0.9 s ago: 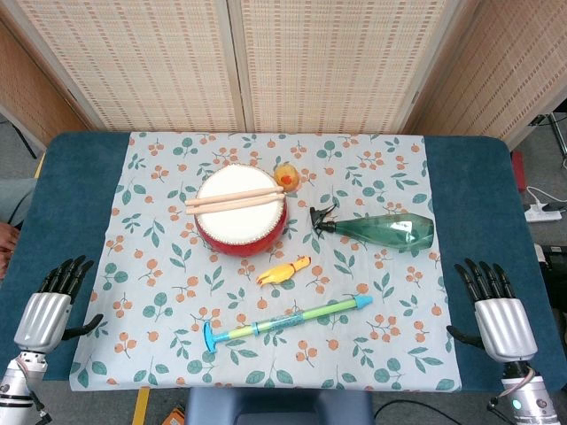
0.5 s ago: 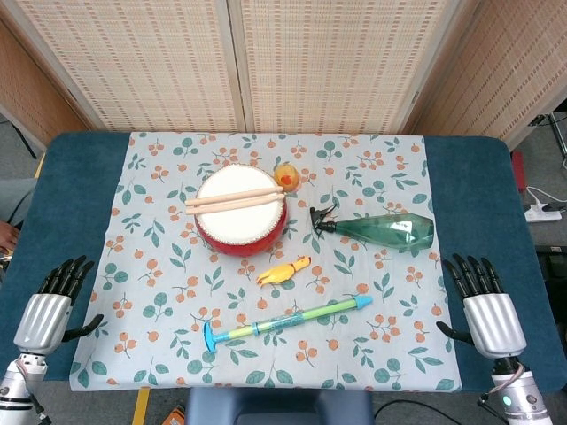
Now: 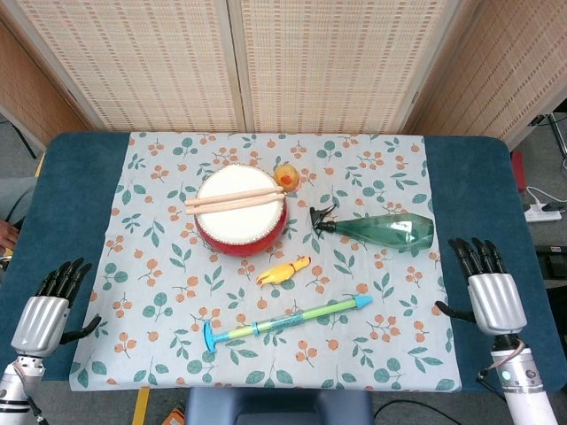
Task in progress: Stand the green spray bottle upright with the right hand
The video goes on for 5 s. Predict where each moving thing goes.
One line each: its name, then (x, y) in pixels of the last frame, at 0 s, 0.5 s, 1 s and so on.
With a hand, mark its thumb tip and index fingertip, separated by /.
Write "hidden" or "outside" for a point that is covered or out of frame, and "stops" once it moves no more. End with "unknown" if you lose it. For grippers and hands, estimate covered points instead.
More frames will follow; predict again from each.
left robot hand: (100, 317)/(91, 264) (101, 317)/(91, 264) (100, 316)/(90, 263) (103, 317)/(94, 264) (102, 316)/(93, 263) (102, 315)/(94, 262) (103, 314)/(94, 262) (104, 314)/(95, 261) (104, 314)/(94, 261) (106, 314)/(96, 261) (111, 316)/(104, 263)
right robot hand: (436, 303)/(449, 240) (431, 264)/(447, 204) (405, 242)/(420, 187) (388, 236)/(395, 180) (366, 237)/(365, 182) (353, 240)/(349, 189) (348, 240)/(345, 195) (347, 240)/(345, 202) (344, 239)/(346, 205) (342, 235)/(346, 201) (345, 229)/(354, 199)

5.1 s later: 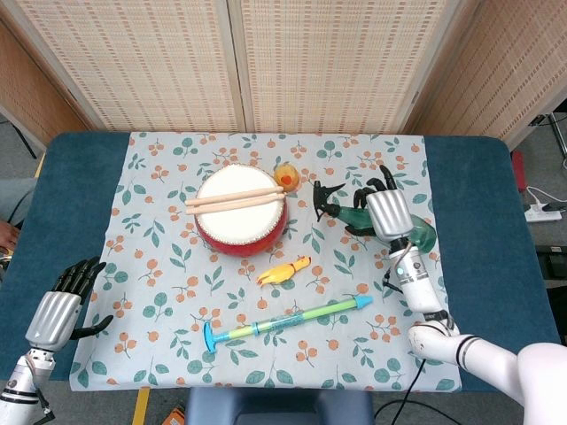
green spray bottle: (381, 222) (379, 212) (362, 218) (352, 224) (352, 227) (350, 230) (352, 233) (353, 236) (359, 235) (363, 235) (368, 235)
left robot hand: (112, 316)/(105, 263) (116, 315)/(111, 263) (117, 310)/(109, 259) (118, 307)/(109, 256) (121, 305)/(112, 254) (123, 305)/(114, 254) (124, 305)/(114, 254) (127, 307)/(119, 257) (127, 309)/(120, 258) (128, 310)/(120, 259) (128, 313)/(121, 262)
right robot hand: (346, 228)/(356, 198) (358, 217)/(372, 195) (354, 220)/(366, 199) (344, 223)/(356, 202) (342, 224)/(353, 205) (338, 228)/(350, 208) (341, 231)/(353, 212) (346, 236)/(358, 213) (348, 240)/(358, 211) (348, 246)/(357, 207) (367, 247)/(378, 199)

